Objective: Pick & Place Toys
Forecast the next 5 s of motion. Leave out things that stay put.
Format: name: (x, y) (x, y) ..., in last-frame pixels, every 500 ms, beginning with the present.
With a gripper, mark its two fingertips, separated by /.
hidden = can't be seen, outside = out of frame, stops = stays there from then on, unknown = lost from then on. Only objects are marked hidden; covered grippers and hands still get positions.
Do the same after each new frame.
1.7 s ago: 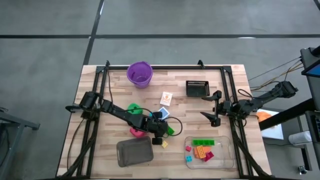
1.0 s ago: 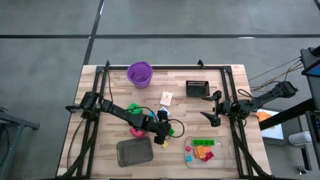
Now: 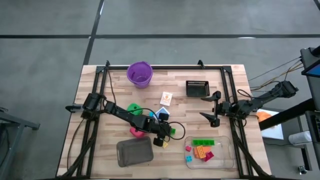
short green brick: (171, 131) (176, 133) (182, 137) (188, 142) (191, 146) stops
large pink brick: (208, 156) (208, 156) (208, 156) (208, 156) (208, 157) (210, 163) stops
robot's left gripper: (170, 128)/(169, 132) (177, 131)/(176, 135) (183, 134)/(181, 139) (191, 143)/(190, 148) (192, 143)/(189, 151) (192, 139)/(187, 153) (171, 142)/(167, 152) (167, 140)/(164, 149) (165, 137)/(161, 149) (172, 136)/(166, 148) (176, 131)/(172, 143)

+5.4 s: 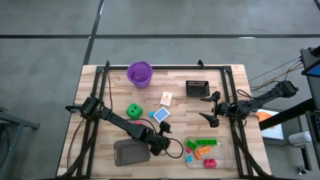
grey tray: (132, 152) (129, 152) (127, 152) (126, 152) (126, 152) (125, 152) stops
robot's left gripper: (171, 132)/(166, 144) (168, 135)/(163, 146) (167, 135)/(161, 147) (167, 135)/(161, 147) (166, 141)/(158, 152) (164, 142)/(158, 151) (164, 140)/(157, 150) (164, 142)/(158, 150) (163, 143)/(160, 147) (172, 140)/(170, 144) (187, 145)/(185, 150)

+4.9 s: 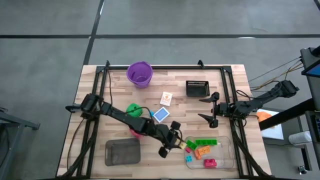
yellow brick: (182, 145) (191, 147) (193, 148) (194, 149) (194, 149) (194, 157) (196, 164) stops
robot's left gripper: (184, 143)/(182, 148) (193, 147)/(191, 152) (195, 147)/(193, 152) (195, 147)/(193, 152) (195, 147)/(193, 152) (196, 144)/(191, 155) (194, 143)/(189, 154) (186, 133)/(182, 145) (163, 109)/(164, 120) (153, 106)/(157, 115) (150, 107)/(154, 116)

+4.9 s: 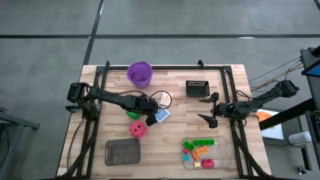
robot's left gripper: (150, 106)/(154, 115) (148, 108)/(152, 117) (149, 109)/(152, 116) (151, 113)/(151, 113) (153, 108)/(153, 109) (153, 101)/(155, 106) (151, 98)/(155, 105) (153, 101)/(154, 103) (153, 102)/(155, 104) (167, 109)/(168, 112) (176, 131)/(175, 135)

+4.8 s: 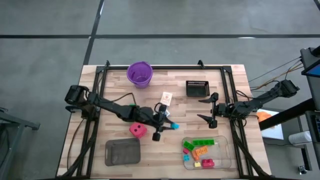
rounded blue brick: (174, 126) (175, 137) (184, 145) (188, 148) (188, 151) (188, 154) (189, 157) (191, 159) (193, 161) stops
robot's left gripper: (175, 125)/(175, 129) (176, 139)/(175, 143) (185, 144)/(184, 147) (189, 147)/(188, 151) (189, 148)/(187, 152) (189, 147)/(185, 156) (190, 146)/(185, 157) (188, 140)/(184, 151) (160, 116)/(157, 128) (136, 111)/(133, 122) (130, 112)/(127, 122)

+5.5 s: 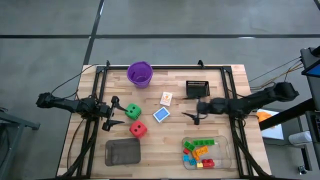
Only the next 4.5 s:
robot's right gripper: (182, 111)/(183, 99) (165, 115)/(162, 103) (166, 115)/(163, 104) (166, 113)/(162, 102) (166, 118)/(162, 108) (164, 120)/(159, 111) stops

